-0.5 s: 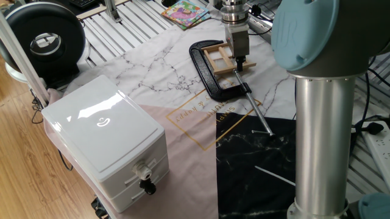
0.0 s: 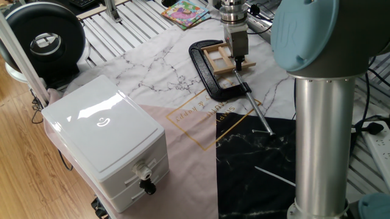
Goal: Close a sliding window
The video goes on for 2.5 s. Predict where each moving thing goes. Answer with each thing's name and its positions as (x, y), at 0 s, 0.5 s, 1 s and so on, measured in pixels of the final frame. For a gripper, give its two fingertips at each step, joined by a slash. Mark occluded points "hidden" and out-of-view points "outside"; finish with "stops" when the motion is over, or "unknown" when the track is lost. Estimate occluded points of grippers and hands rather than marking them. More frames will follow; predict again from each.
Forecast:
gripper: (239, 67)/(234, 55) (239, 67)/(234, 54) (240, 62)/(235, 51) (223, 46)/(223, 35) (217, 38)/(220, 24) (212, 35)/(218, 22)

